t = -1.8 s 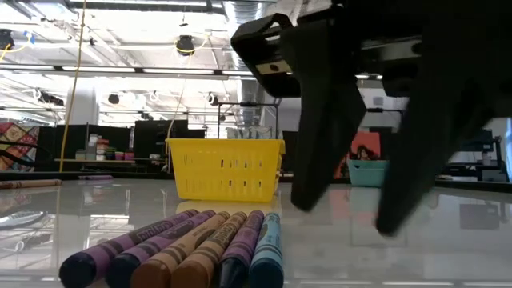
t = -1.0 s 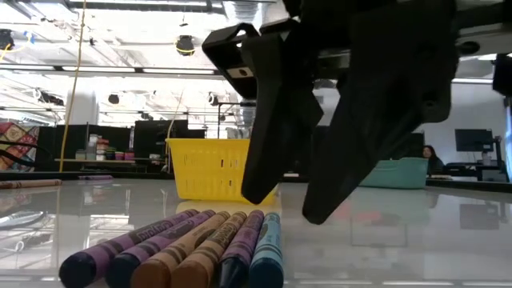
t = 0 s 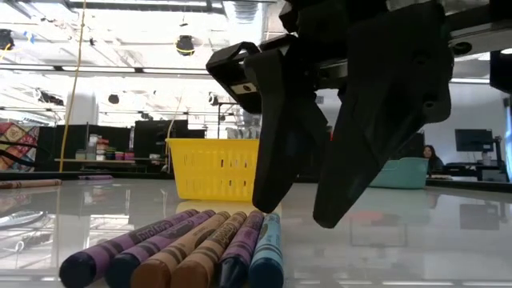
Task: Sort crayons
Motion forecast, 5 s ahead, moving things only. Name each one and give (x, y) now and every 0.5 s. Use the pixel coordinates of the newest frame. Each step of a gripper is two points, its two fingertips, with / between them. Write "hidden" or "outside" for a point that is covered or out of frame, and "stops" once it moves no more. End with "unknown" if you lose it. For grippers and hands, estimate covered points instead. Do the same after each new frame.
light blue crayon: (268, 248) (270, 248) (272, 248) (275, 249) (282, 249) (309, 248) (331, 247) (335, 243) (389, 253) (352, 134) hidden
right gripper: (263, 210)/(324, 225) (269, 213)/(325, 225) (271, 210)/(336, 221) (272, 211)/(337, 224) (290, 221)/(348, 235) (343, 231)/(422, 247) (300, 210)/(377, 230) (307, 230)/(373, 250) (382, 242)/(424, 257) (355, 131)/(373, 139) outside

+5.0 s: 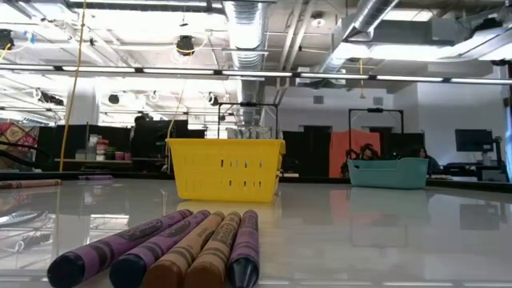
right gripper: outside outside outside outside outside outside outside outside (255, 118)/(258, 121) (255, 127)/(262, 131) (253, 140)/(263, 143)

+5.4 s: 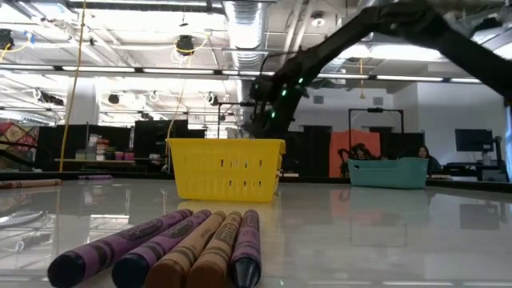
right gripper: (250, 160)/(260, 163) (260, 176)/(270, 178) (261, 179)/(270, 181) (256, 179)/(264, 182) (262, 180)/(268, 182) (267, 180)/(271, 182) (264, 133)/(267, 135) outside outside outside outside

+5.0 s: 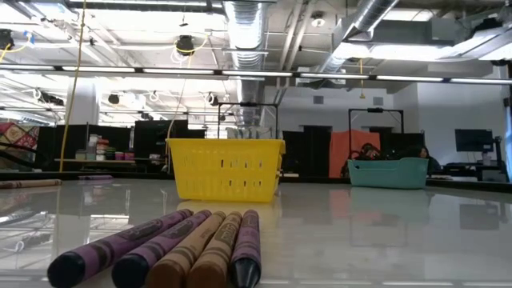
right gripper: outside outside outside outside outside (320, 21)/(325, 23) (321, 19)/(326, 22) (321, 19)/(325, 22) (318, 22)/(323, 26) (300, 48)/(305, 51) (264, 98)/(270, 100)

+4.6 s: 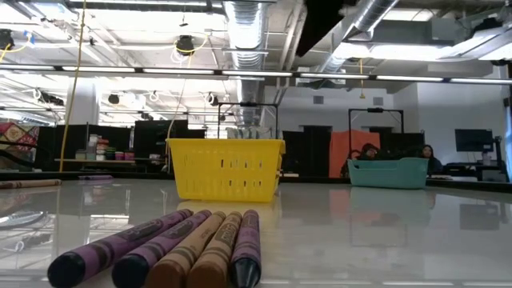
right gripper: (297, 54)/(301, 56) (267, 109)/(274, 111) (277, 158)/(286, 161) (268, 180)/(277, 182) (277, 182)/(286, 183) (287, 184)/(293, 184) outside outside outside outside outside

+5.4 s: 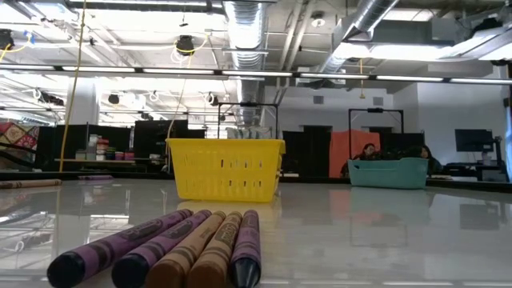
right gripper: outside outside outside outside outside outside outside outside outside (270, 107)/(282, 112) (249, 146)/(260, 151)
left gripper: outside outside outside outside outside outside outside outside outside (134, 78)/(132, 63) (175, 85)/(176, 68)

